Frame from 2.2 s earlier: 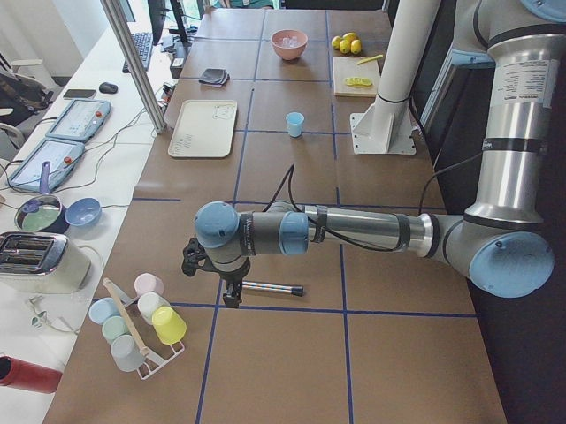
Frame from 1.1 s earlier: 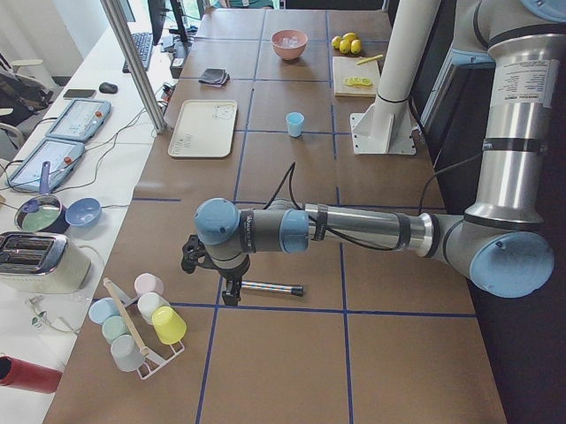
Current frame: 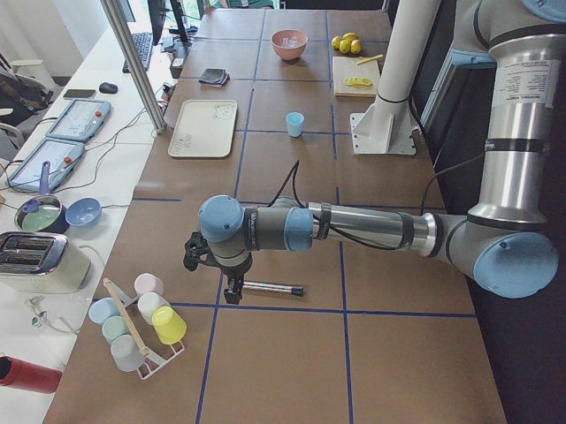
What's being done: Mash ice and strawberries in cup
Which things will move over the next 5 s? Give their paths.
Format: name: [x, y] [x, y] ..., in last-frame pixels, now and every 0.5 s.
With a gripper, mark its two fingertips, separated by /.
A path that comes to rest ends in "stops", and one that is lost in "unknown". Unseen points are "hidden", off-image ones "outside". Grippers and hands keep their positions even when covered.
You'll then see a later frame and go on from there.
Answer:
robot's right gripper: [281, 11]/[280, 3] [287, 19]/[285, 12] [292, 26]/[289, 20] [295, 33]/[292, 28] [297, 38]/[293, 32] [298, 41]/[295, 36] stops

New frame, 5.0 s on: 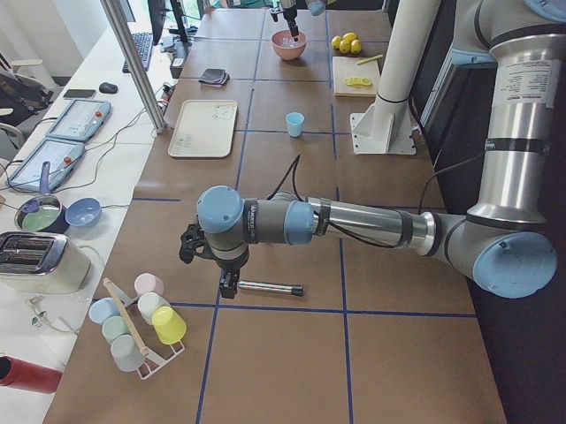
clear ice cube: [294, 41] [294, 41] [294, 41] [292, 36] [288, 25] [279, 27] [276, 48] [286, 79] [292, 98] [294, 111] [294, 115]
robot's right gripper: [295, 42]/[293, 38] [296, 43]/[293, 39] [295, 42]/[294, 40] [295, 38]/[294, 36] [291, 26]/[290, 24] [274, 24]/[273, 22] [274, 51]/[274, 49] [287, 82]/[287, 80] [294, 102]/[294, 100] [295, 111]/[295, 108] [295, 115]/[295, 112]

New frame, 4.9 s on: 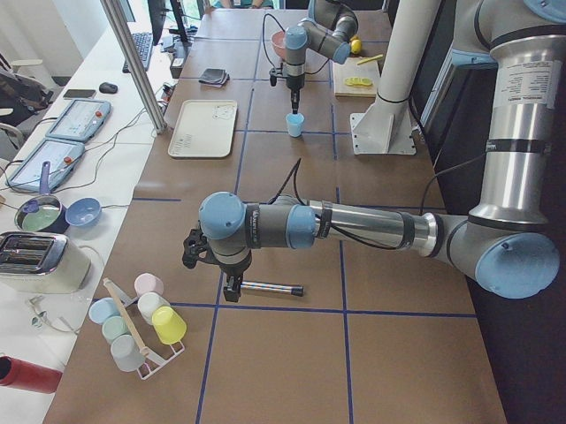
robot's right gripper: [295, 114]/[295, 111] [295, 116]/[295, 113] [294, 118]/[294, 112] [293, 119]/[293, 107] [290, 110]/[290, 98] [280, 74]/[282, 64] [276, 44]/[278, 35] [282, 31]/[284, 23] [284, 34]/[286, 26] [286, 39]/[288, 31] [288, 45]/[289, 36]

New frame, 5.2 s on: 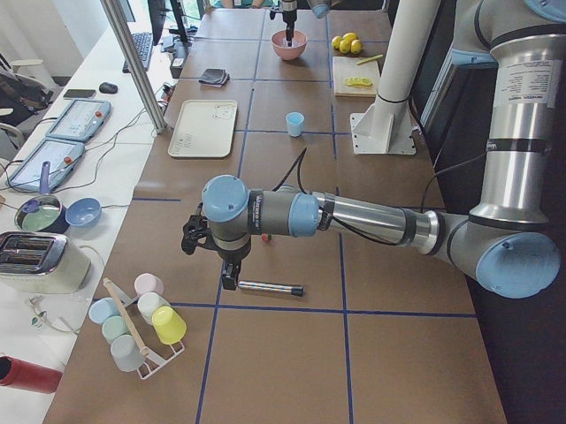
clear ice cube: [290, 45] [290, 45] [290, 45] [290, 45] [290, 45] [288, 41] [285, 32] [280, 40] [281, 66] [285, 97] [291, 112]
robot's right gripper: [289, 47]/[291, 39] [291, 50]/[292, 42] [291, 49]/[292, 42] [291, 48]/[292, 42] [290, 48]/[292, 42] [289, 45]/[289, 43] [285, 34]/[286, 32] [278, 45]/[278, 43] [282, 77]/[282, 74] [287, 105]/[287, 102] [292, 113]/[292, 110]

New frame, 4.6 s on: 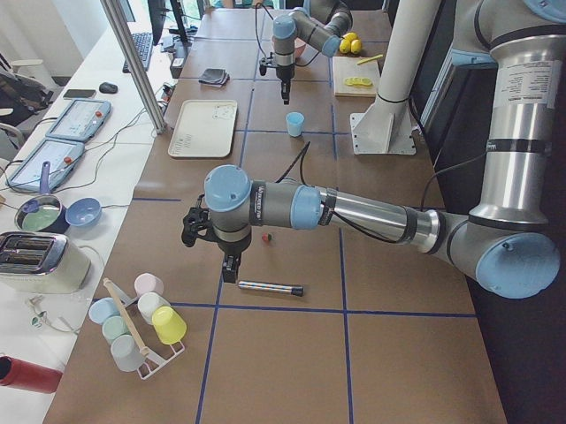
clear ice cube: [286, 104] [293, 114] [294, 116] [294, 117] hidden hidden hidden hidden hidden hidden hidden
robot's right gripper: [288, 108]/[288, 105] [293, 114]/[293, 111] [295, 116]/[295, 113] [293, 117]/[293, 112] [292, 118]/[293, 106] [282, 103]/[284, 91] [272, 67]/[274, 58] [269, 45]/[271, 36] [275, 34]/[276, 25] [278, 35]/[278, 26] [279, 39]/[279, 30]

